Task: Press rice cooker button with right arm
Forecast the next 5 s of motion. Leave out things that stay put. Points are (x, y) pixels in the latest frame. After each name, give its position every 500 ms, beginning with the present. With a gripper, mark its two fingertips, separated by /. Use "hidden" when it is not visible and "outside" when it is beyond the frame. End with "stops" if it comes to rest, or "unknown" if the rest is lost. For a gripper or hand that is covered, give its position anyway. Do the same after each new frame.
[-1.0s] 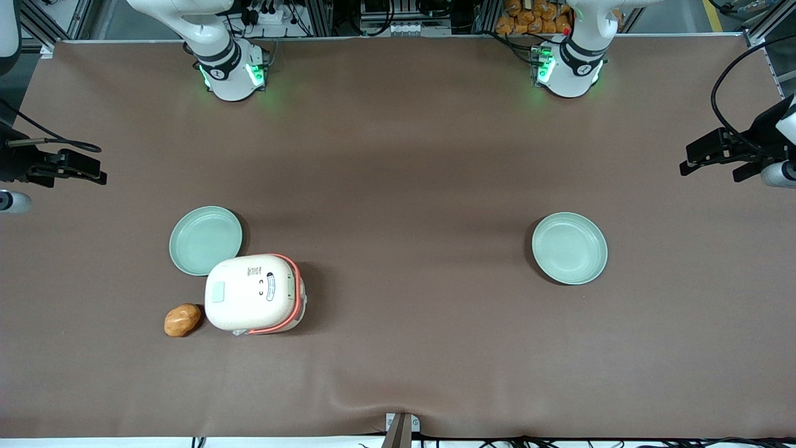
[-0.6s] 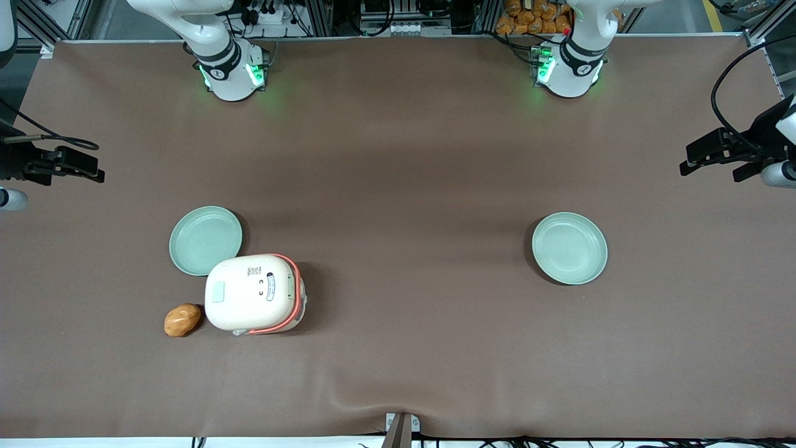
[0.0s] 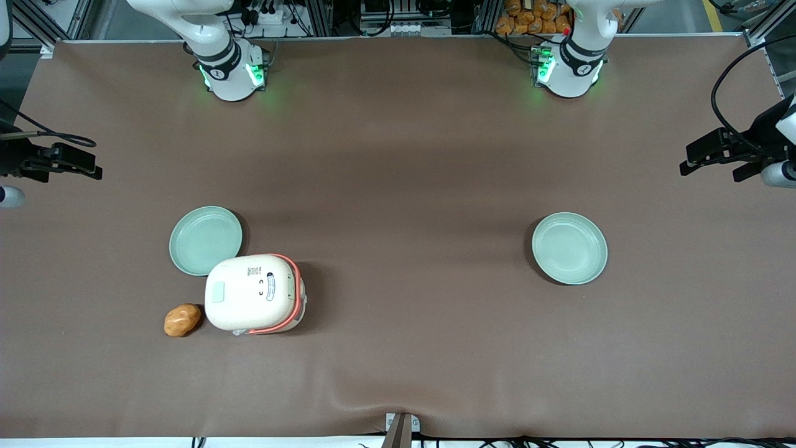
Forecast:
gripper: (52, 178)/(101, 175) (49, 177)/(98, 174) (63, 165)/(111, 161) (123, 215)/(150, 210) (194, 265)/(195, 264) (213, 287)/(213, 287) (217, 290)/(218, 290) stops

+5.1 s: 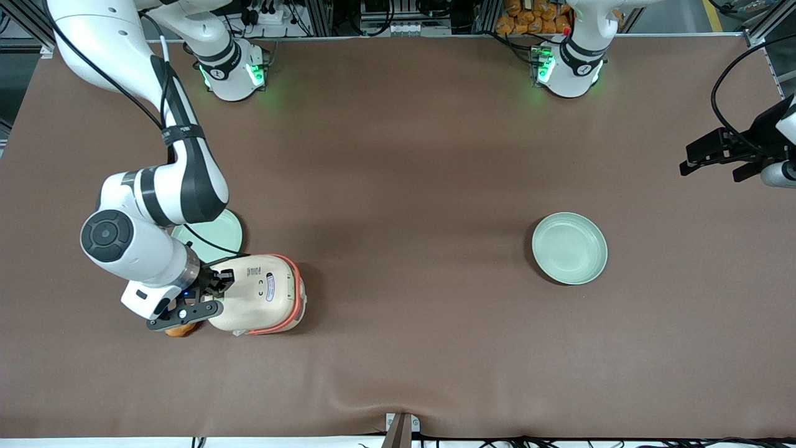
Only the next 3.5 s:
gripper: (221, 293)/(221, 293) (218, 297)/(220, 297) (208, 289)/(221, 285) (194, 271)/(236, 257) (170, 245)/(213, 232) (111, 181)/(157, 169) (46, 160)/(95, 154) (34, 158)/(85, 152)

